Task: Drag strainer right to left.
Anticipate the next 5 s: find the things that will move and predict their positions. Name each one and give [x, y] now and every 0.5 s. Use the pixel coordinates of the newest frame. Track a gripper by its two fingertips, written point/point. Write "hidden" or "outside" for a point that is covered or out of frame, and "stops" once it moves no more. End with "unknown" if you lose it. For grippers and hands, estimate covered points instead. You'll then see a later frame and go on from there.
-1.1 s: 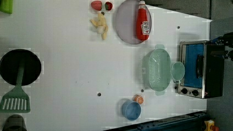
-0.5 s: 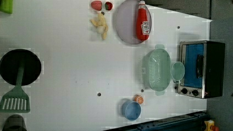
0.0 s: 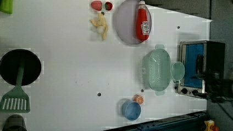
green oval strainer: [157, 70] [157, 70] [157, 70] [156, 70] [153, 69] [145, 69] [134, 69] [125, 69] [117, 67] [105, 69] [94, 71]
black robot gripper: [190, 77]/[194, 94] [161, 69]/[166, 85] [151, 62]/[154, 77] [148, 64]/[148, 79] [143, 62]/[143, 78] [134, 61]/[134, 78] [122, 62]/[123, 79] [111, 62]/[112, 79] [102, 60]/[103, 78] [89, 62]/[90, 81] [77, 63]/[79, 82]

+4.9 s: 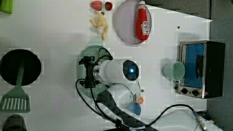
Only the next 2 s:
black robot gripper: [79, 63]/[80, 83] [75, 63]/[76, 81] [84, 60]/[87, 79] [132, 46]/[139, 67] [199, 26]/[204, 49]

